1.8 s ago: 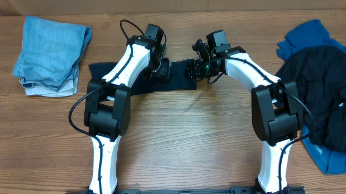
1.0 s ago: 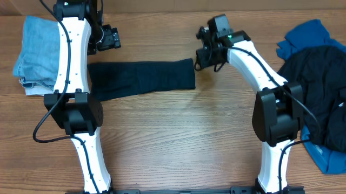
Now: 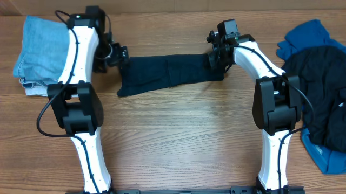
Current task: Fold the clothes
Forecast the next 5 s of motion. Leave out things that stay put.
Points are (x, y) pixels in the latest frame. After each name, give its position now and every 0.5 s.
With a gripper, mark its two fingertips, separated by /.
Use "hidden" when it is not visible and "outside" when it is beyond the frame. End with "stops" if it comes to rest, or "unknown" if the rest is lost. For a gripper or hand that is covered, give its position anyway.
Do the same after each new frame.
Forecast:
dark navy garment: (169, 72) (169, 72) (169, 72) (169, 72) (169, 72) (154, 66) (165, 67) (174, 68) (176, 68) (178, 67) (180, 70)
robot's left gripper: (107, 72)/(128, 65) (124, 80)/(144, 75) (118, 81)/(137, 77) (121, 79)/(137, 77) (129, 78)/(130, 78) (115, 58)/(115, 58) (141, 51)/(141, 51) (164, 43)/(164, 43) (177, 52)/(177, 52) (184, 67)/(199, 73) (177, 52)/(178, 52)
robot's right gripper: (213, 65)/(213, 65) (212, 65)/(212, 65) (212, 65)/(212, 65) (212, 65)/(212, 65) (210, 65)/(211, 65) (190, 58)/(194, 56) (223, 55)/(226, 54) (224, 56)/(227, 56) (223, 57)/(227, 56) (224, 57)/(227, 57) (222, 45)/(222, 45)

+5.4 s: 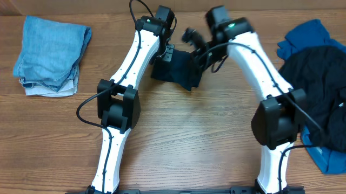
dark navy garment: (180, 70) (178, 70) (178, 70) (178, 70) (178, 70) (178, 70) (179, 71) (180, 71) (181, 71) (182, 71) (171, 46)
robot's left gripper: (160, 60)/(160, 60) (161, 62)/(161, 62) (157, 62)/(162, 63) (158, 41)/(168, 43) (154, 49)/(169, 52) (136, 47)/(157, 50) (137, 57)/(160, 60) (137, 44)/(161, 47) (151, 61)/(172, 63) (165, 68)/(168, 69) (160, 43)/(161, 43)
robot's right gripper: (187, 69)/(187, 69) (190, 85)/(190, 85) (200, 83)/(200, 83) (196, 52)/(196, 52) (196, 68)/(196, 68) (196, 59)/(196, 59) (191, 86)/(192, 86) (189, 53)/(211, 47) (246, 45)/(270, 51) (244, 49)/(268, 55) (243, 49)/(267, 55)

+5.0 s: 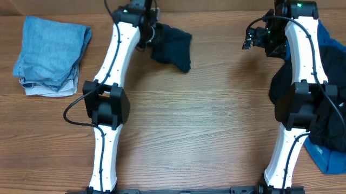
dark navy garment: (171, 46) (112, 35) (74, 27) (58, 29) (57, 36) (57, 43) (56, 48) (54, 50) stops
robot's left gripper: (160, 43)/(161, 43) (98, 34)/(99, 33) (50, 17)/(50, 16) (35, 31)/(36, 30) (33, 72)/(50, 55) (28, 34)/(28, 34) (50, 61)/(50, 61) (46, 60)/(48, 59) (39, 73)/(40, 72) (18, 43)/(28, 32) outside/(16, 8)
robot's right gripper: (243, 49)/(267, 55) (243, 50)/(267, 55) (243, 50)/(267, 56) (242, 49)/(265, 56) (241, 49)/(265, 56) (242, 49)/(265, 55) (242, 49)/(265, 56) (242, 49)/(265, 55) (242, 49)/(265, 55) (247, 38)/(271, 44) (265, 21)/(295, 27)

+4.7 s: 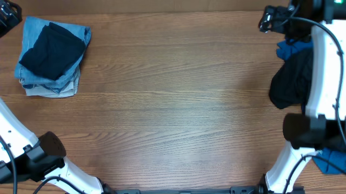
robot's left gripper: outside/(16, 8) outside/(16, 8) outside/(16, 8) outside/(16, 8) outside/(16, 8) outside/(16, 7) outside/(16, 8) outside/(16, 8) outside/(16, 8) outside/(16, 8) (4, 24)/(27, 3)
robot's right gripper: (259, 27)/(287, 33) (265, 22)/(295, 27) (265, 22)/(295, 27) (308, 25)/outside (288, 133)/(329, 130) (249, 109)/(280, 101) (244, 110)/(274, 101) (242, 112)/(270, 106) (240, 113)/(268, 107) stops

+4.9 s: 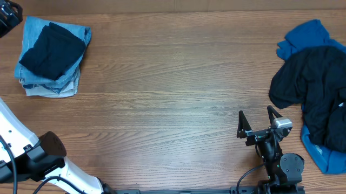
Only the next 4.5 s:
robot's left gripper: outside/(17, 7) (52, 47)/(91, 41) (61, 98)/(97, 92) (88, 98)/(115, 94) (90, 115)/(115, 109) (84, 116)/(113, 114) stops

